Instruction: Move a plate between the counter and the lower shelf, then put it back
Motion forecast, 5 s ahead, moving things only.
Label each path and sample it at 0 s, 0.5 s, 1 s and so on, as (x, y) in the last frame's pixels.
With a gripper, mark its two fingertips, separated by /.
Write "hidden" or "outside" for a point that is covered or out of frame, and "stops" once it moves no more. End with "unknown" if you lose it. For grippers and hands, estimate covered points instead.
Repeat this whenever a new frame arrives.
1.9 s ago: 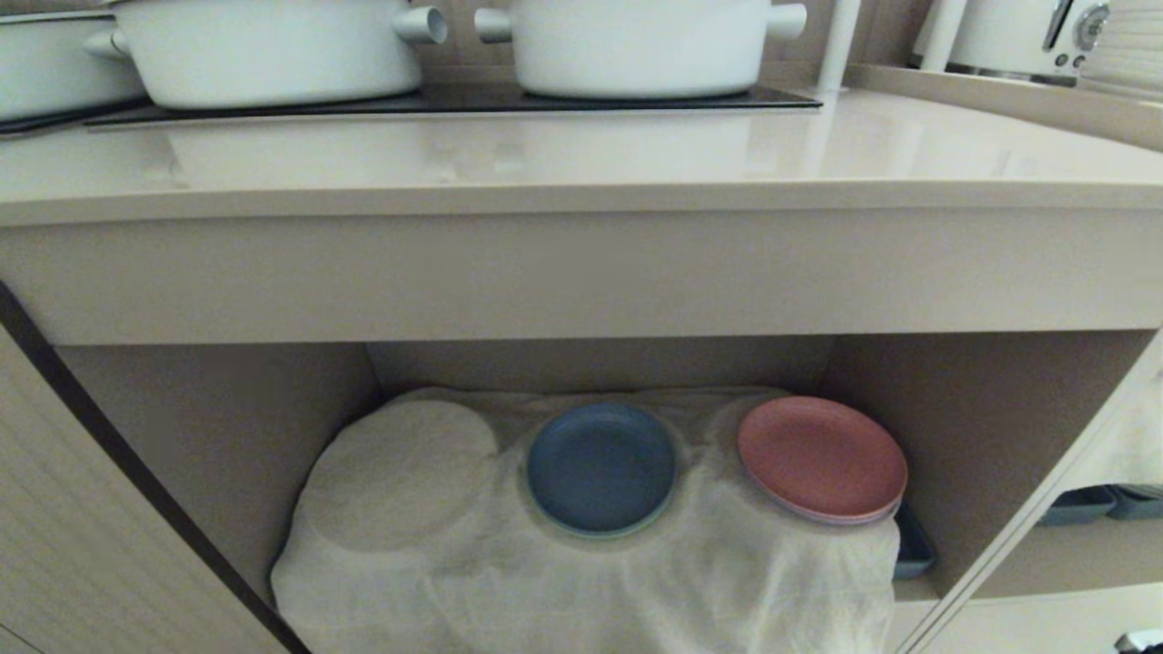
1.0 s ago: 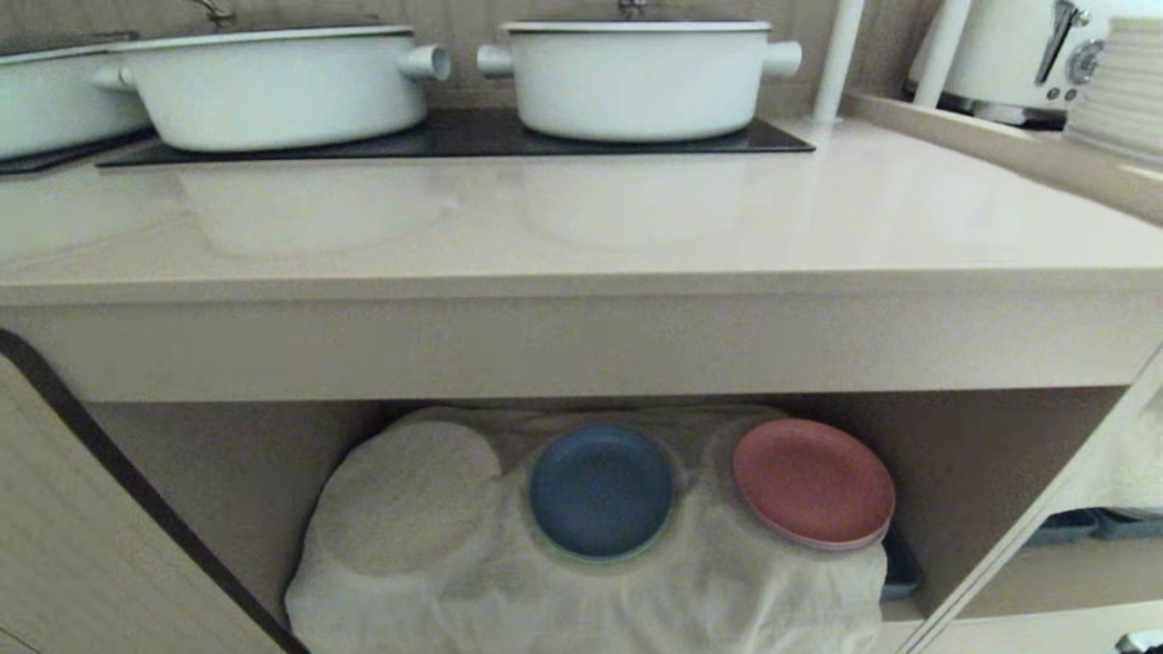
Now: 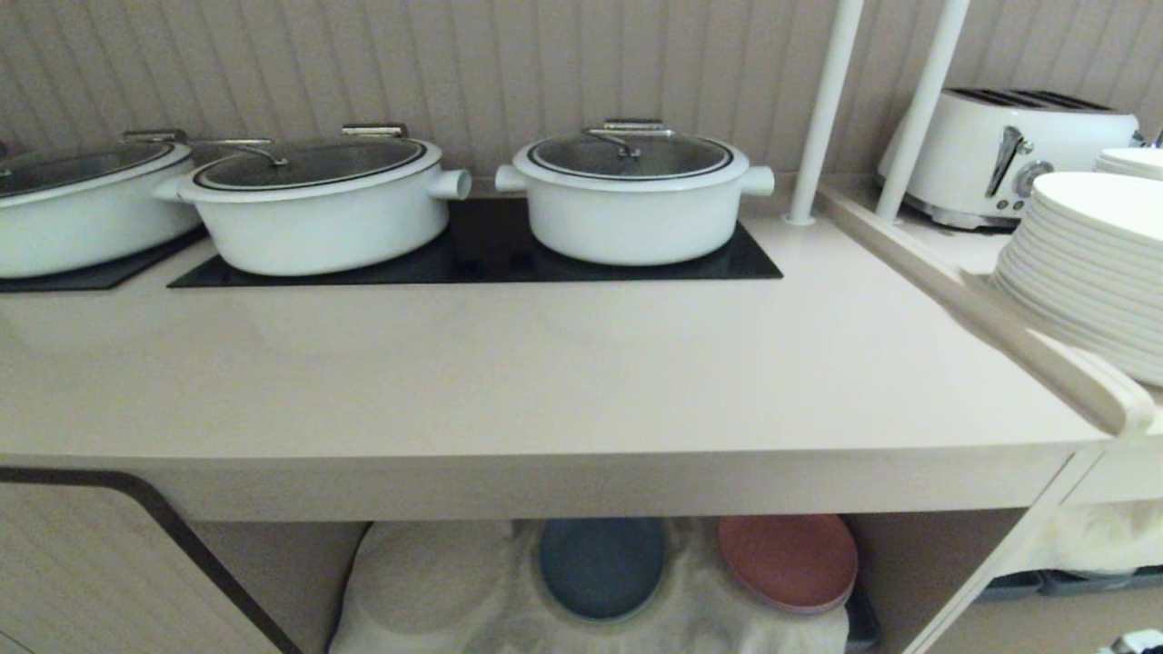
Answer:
cream plate: hidden hidden hidden hidden hidden hidden hidden hidden (876, 652) (863, 635) (850, 618)
robot's right gripper: outside outside outside outside outside outside outside outside outside outside (972, 636)/(975, 637)

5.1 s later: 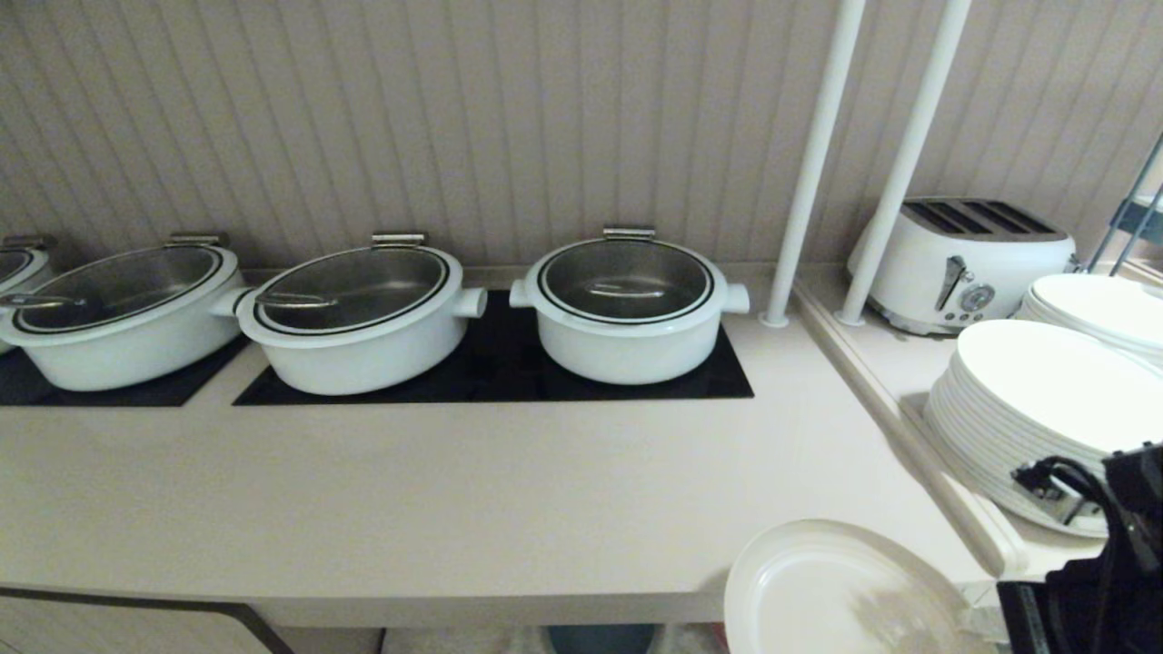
cream plate: (849, 616) (804, 574) (759, 532) (720, 528) (687, 533) (663, 531) (648, 526) stops
robot's right gripper: (965, 625)/(968, 625) (901, 537)/(903, 537) (844, 499)/(846, 499) (797, 501)/(799, 501) (767, 502)/(769, 502) (736, 500)/(738, 500) (723, 491)/(725, 491) stops

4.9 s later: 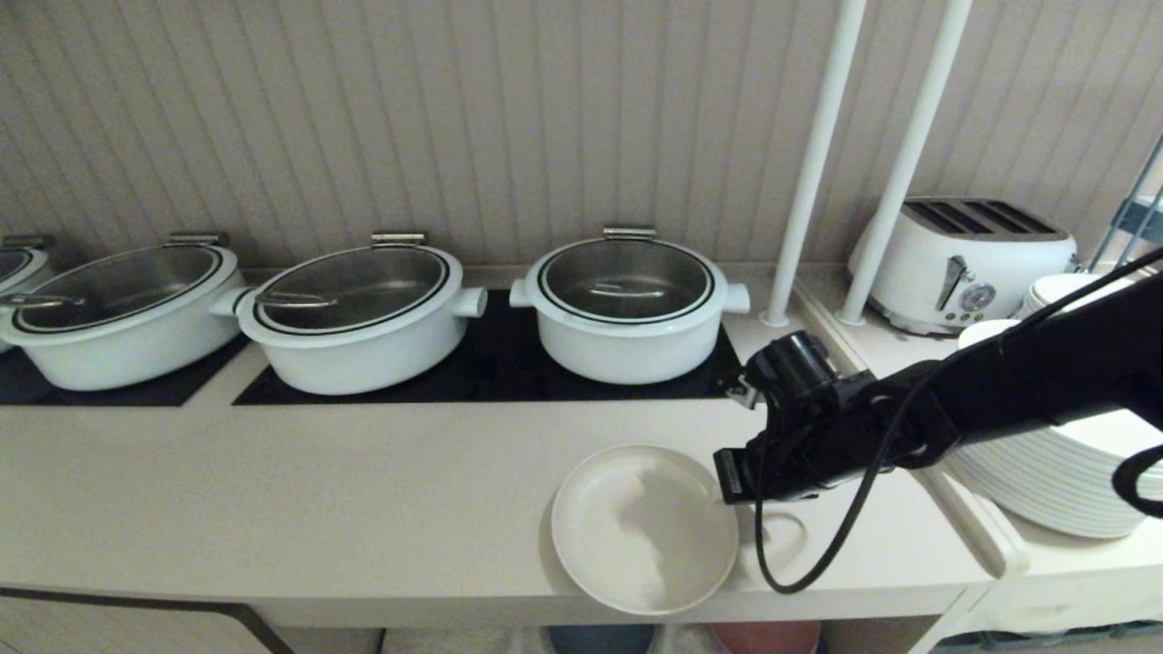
cream plate: (645, 530) (641, 517) (641, 511) (642, 502) (644, 494) (645, 492) stops
robot's right gripper: (719, 497)/(721, 497) (715, 487)/(717, 487) (714, 487)/(716, 487) (715, 478)/(717, 478) stops

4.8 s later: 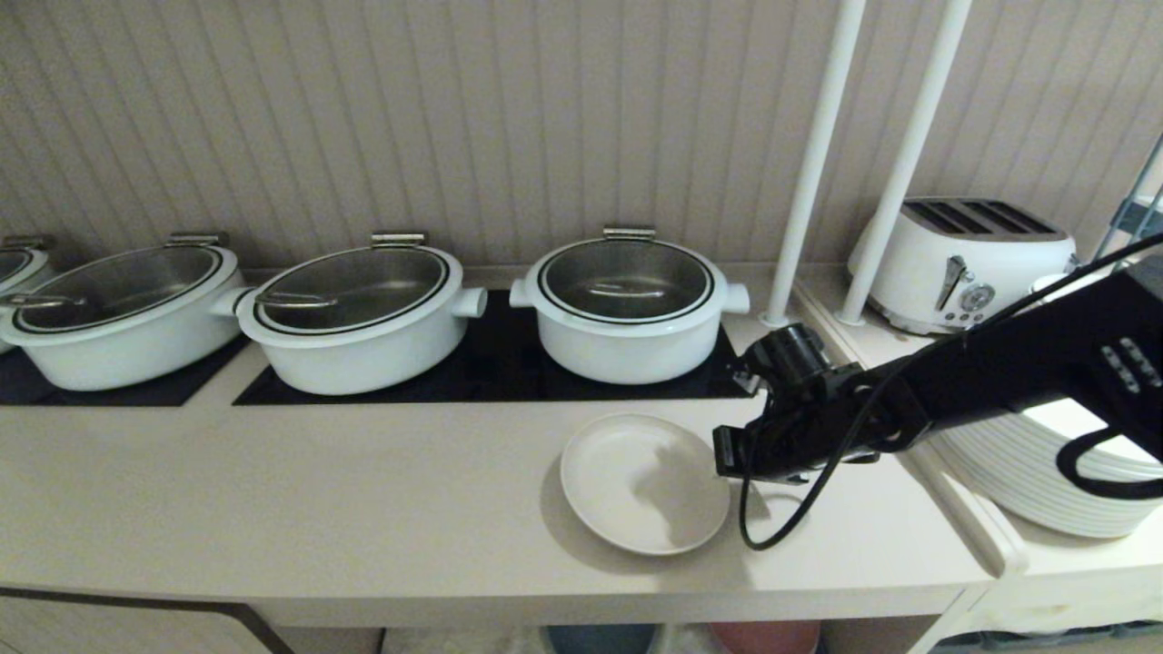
robot's right gripper: (719, 476)/(721, 476) (719, 468)/(721, 468) (703, 463)/(736, 467) (700, 461)/(757, 466) (720, 456)/(790, 463) (793, 472)/(846, 475) (956, 507)/(960, 508) outside outside outside outside

